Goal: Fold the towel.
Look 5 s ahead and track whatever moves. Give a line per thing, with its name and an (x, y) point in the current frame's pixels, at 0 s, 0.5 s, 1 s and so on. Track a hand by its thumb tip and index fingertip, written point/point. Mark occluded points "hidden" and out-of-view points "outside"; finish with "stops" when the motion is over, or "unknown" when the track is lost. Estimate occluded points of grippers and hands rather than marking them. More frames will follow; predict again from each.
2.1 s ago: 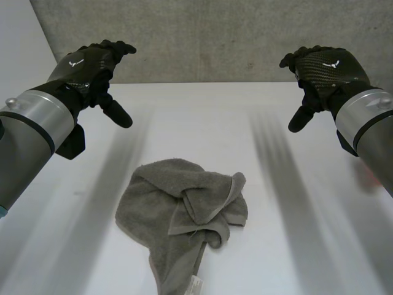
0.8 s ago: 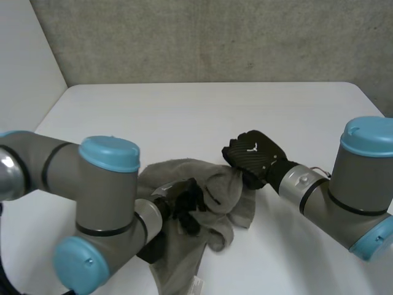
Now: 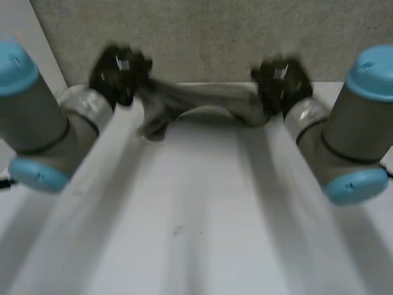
gray towel: (198, 105) (216, 157) (213, 159) (213, 159) (211, 158) (202, 162) (197, 164) (193, 155) (194, 130) (198, 100) (203, 70)
left robot hand: (136, 93)/(148, 77) (127, 199)/(160, 152) (153, 208)/(167, 158) (168, 214)/(178, 171) (139, 171)/(145, 156) (112, 183)/(119, 167) (102, 189)/(110, 173) (85, 173)/(92, 157) (80, 142)/(87, 128) (94, 115)/(101, 102) (108, 87)/(116, 76)
right robot hand: (266, 103)/(257, 83) (262, 194)/(249, 175) (263, 186)/(251, 164) (262, 189)/(250, 168) (262, 189)/(247, 169) (265, 167)/(241, 145) (257, 158)/(238, 141) (285, 130)/(273, 114) (309, 106)/(297, 87) (303, 102)/(292, 83) (297, 98)/(286, 79)

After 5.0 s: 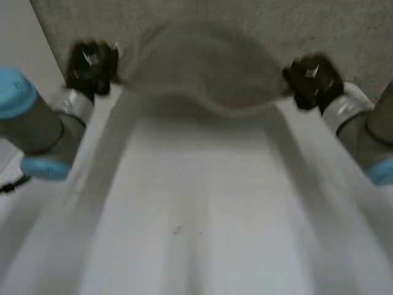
gray towel: (203, 70) (209, 158) (216, 174) (220, 165) (219, 166) (223, 167) (240, 174) (209, 173) (209, 174) (200, 175) (190, 178)
left robot hand: (108, 87)/(116, 76) (103, 185)/(119, 166) (102, 182)/(119, 163) (130, 144)/(141, 123) (125, 158)/(144, 111) (122, 173)/(140, 118) (108, 171)/(126, 111) (119, 176)/(139, 117) (164, 186)/(187, 131) (121, 190)/(135, 134) (131, 172)/(145, 112)
right robot hand: (297, 98)/(286, 79) (313, 189)/(297, 169) (330, 191)/(313, 171) (315, 159)/(305, 136) (322, 191)/(309, 153) (330, 173)/(322, 154) (306, 137)/(297, 117) (179, 191)/(168, 167) (262, 190)/(246, 150) (211, 181)/(198, 163) (191, 190)/(174, 151)

